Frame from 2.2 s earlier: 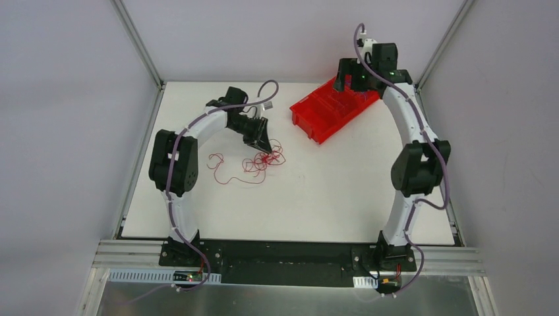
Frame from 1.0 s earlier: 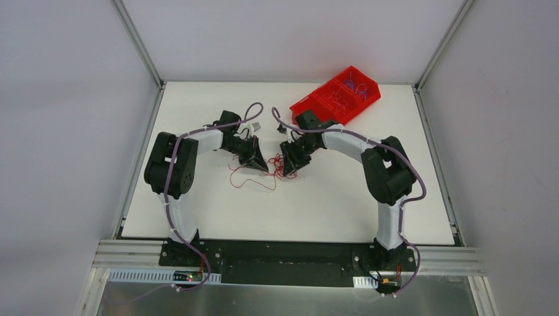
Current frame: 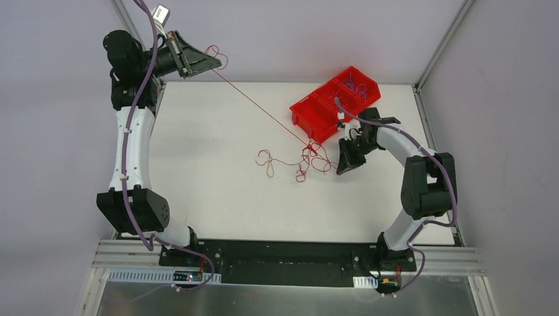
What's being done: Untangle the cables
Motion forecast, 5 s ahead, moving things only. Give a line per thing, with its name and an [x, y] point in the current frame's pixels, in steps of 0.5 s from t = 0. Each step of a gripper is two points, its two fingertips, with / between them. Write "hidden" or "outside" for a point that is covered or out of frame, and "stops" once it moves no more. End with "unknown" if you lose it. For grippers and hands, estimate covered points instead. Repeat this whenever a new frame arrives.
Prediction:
thin red cable: [283, 136] [281, 135] [266, 162] [275, 175] [278, 178] [279, 179] [279, 179] [280, 177] [284, 157] [290, 163] [291, 164]
thin red cable: [300, 161] [300, 158] [298, 179] [296, 184] [295, 185] [296, 186] [297, 186] [298, 184] [301, 162] [305, 170] [305, 171]
robot's left gripper: [218, 57]/[218, 57] [193, 45]/[193, 45] [208, 114]/[209, 110] [251, 152]/[256, 150] [283, 175]/[287, 174] [287, 181]/[291, 180] [288, 182]/[289, 182] [287, 175]/[287, 175] [266, 110]/[266, 110] [265, 127]/[271, 127] [294, 171]/[300, 173]
robot's right gripper: [339, 173]/[339, 173] [344, 173]/[344, 173] [339, 177]/[340, 177] [321, 161]/[330, 158] [304, 169]/[310, 168] [304, 174]/[307, 174] [305, 177]/[305, 177] [308, 176]/[308, 176] [328, 170]/[328, 170] [333, 175]/[333, 175] [332, 176]/[332, 176]

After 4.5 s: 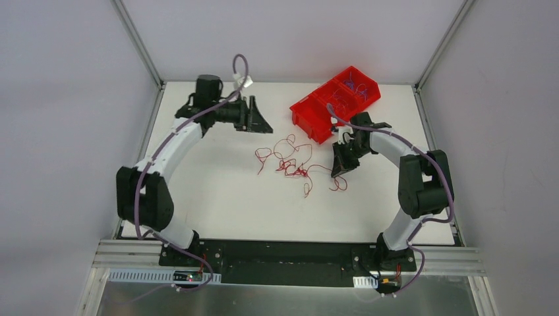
thin red cable: [291, 163] [291, 164] [290, 165] [292, 163] [298, 164] [297, 165] [296, 166] [294, 162] [297, 153] [287, 144] [264, 138]
thin red cable: [305, 170] [305, 171] [306, 172] [308, 171] [314, 171] [313, 172] [312, 173] [311, 169] [309, 159] [289, 152] [260, 152]
robot's left gripper: [268, 130]/[274, 130] [295, 170]/[301, 173] [298, 172]/[301, 173] [296, 145]/[296, 145] [253, 82]/[255, 82] [300, 159]/[306, 160] [306, 170]/[313, 172] [309, 171]/[309, 171] [299, 122]/[300, 122] [279, 91]/[279, 90] [274, 87]/[274, 87]
robot's right gripper: [333, 176]/[333, 176] [332, 176]/[332, 176] [331, 177]/[331, 177] [337, 176]/[337, 176] [343, 182]/[343, 182] [340, 180]/[340, 180] [338, 179]/[338, 179] [338, 179]/[338, 179] [341, 175]/[341, 175] [334, 166]/[334, 166] [317, 150]/[330, 145]

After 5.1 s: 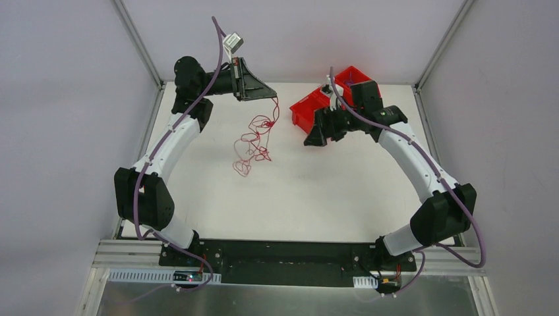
thin red cable: [258, 136] [279, 143] [269, 147] [263, 155] [259, 164] [276, 173] [276, 144] [272, 150] [271, 145] [275, 125] [241, 86]
thin red cable: [252, 152] [288, 156] [267, 166] [261, 173] [255, 181] [280, 193] [275, 154] [270, 160] [278, 170] [304, 183] [319, 196]
robot's left gripper: [275, 90]/[275, 90] [280, 98]/[280, 98] [279, 96]/[279, 96] [258, 95]/[258, 95] [273, 120]/[273, 120] [280, 117]/[280, 117] [280, 116]/[280, 116] [282, 112]/[281, 112] [275, 98]/[275, 99] [251, 43]/[251, 43] outside
robot's right gripper: [305, 143]/[318, 137] [272, 129]/[282, 117] [269, 134]/[269, 134] [283, 131]/[283, 131] [275, 145]/[283, 125] [278, 182]/[278, 158] [275, 169]/[278, 149] [269, 150]/[276, 131] [261, 144]/[262, 141] [281, 169]/[281, 167] [307, 188]/[308, 186]

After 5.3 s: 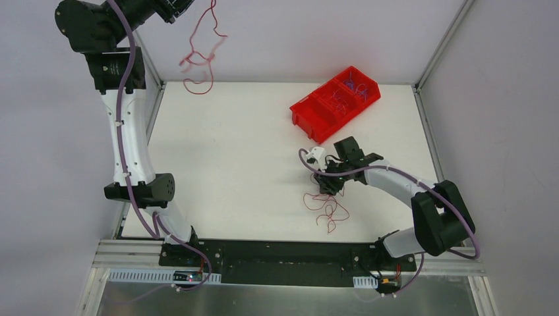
thin red cable: [202, 49] [251, 88] [282, 135] [287, 129] [289, 120] [283, 109] [276, 107] [290, 92] [305, 77] [313, 68] [317, 62]
robot's left gripper: outside [236, 28]/[236, 29] [283, 74]/[283, 74] [291, 75]/[291, 75] [286, 64]/[286, 64] [283, 57]/[283, 57] [281, 52]/[281, 52] [281, 49]/[283, 43] [250, 52]/[255, 44] [249, 59]/[256, 54] [249, 60]/[255, 55]
robot's right gripper: [320, 192]/[323, 185] [301, 147]/[314, 130] [276, 106]/[292, 87] [272, 101]/[281, 93] [281, 97]/[281, 97] [275, 88]/[291, 75] [276, 76]/[279, 73] [290, 67]/[290, 67] [303, 53]/[303, 53] [311, 62]/[311, 62] [315, 42]/[315, 42]

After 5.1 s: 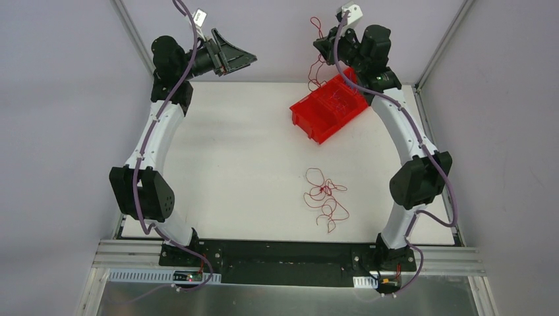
thin red cable: [318, 61] [316, 74] [315, 88] [315, 97] [315, 106] [316, 111] stops
robot's left gripper: [249, 60]/[255, 55] [248, 61]/[254, 56] [247, 64]/[253, 58] [245, 68]/[252, 61] [246, 70]/[252, 63] [246, 71]/[252, 64] [246, 71]/[252, 64] [246, 80]/[254, 74] [246, 96]/[255, 90] stops
robot's right gripper: [315, 42]/[315, 42] [312, 58]/[312, 58] [308, 80]/[308, 80] [307, 103]/[307, 103] [310, 108]/[310, 108] [312, 117]/[312, 117] [311, 117]/[314, 116] [309, 109]/[321, 102] [309, 103]/[316, 98] [302, 112]/[309, 110] [300, 116]/[303, 115]

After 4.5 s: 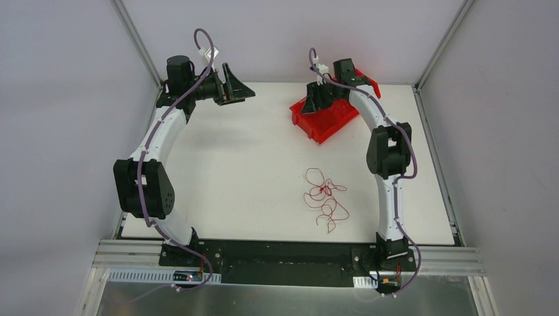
thin red cable: [326, 197] [326, 197] [326, 197] [326, 197] [326, 197] [326, 197] [323, 198] [298, 180] [271, 160] [279, 173] [283, 178]
robot's left gripper: [244, 97]/[254, 92] [244, 99]/[254, 94] [244, 99]/[254, 94] [244, 99]/[254, 94] [254, 109]/[266, 110] [301, 186]/[309, 189] [307, 198]/[310, 199] [279, 156]/[279, 156] [263, 147]/[263, 147] [278, 155]/[279, 155] [280, 149]/[280, 150]
robot's right gripper: [302, 113]/[309, 110] [299, 115]/[303, 114] [304, 113]/[304, 113] [303, 113]/[309, 111] [315, 116]/[326, 112] [337, 186]/[346, 185] [335, 187]/[339, 187] [353, 179]/[353, 179] [343, 163]/[357, 159] [284, 148]/[294, 141] [287, 163]/[296, 156]

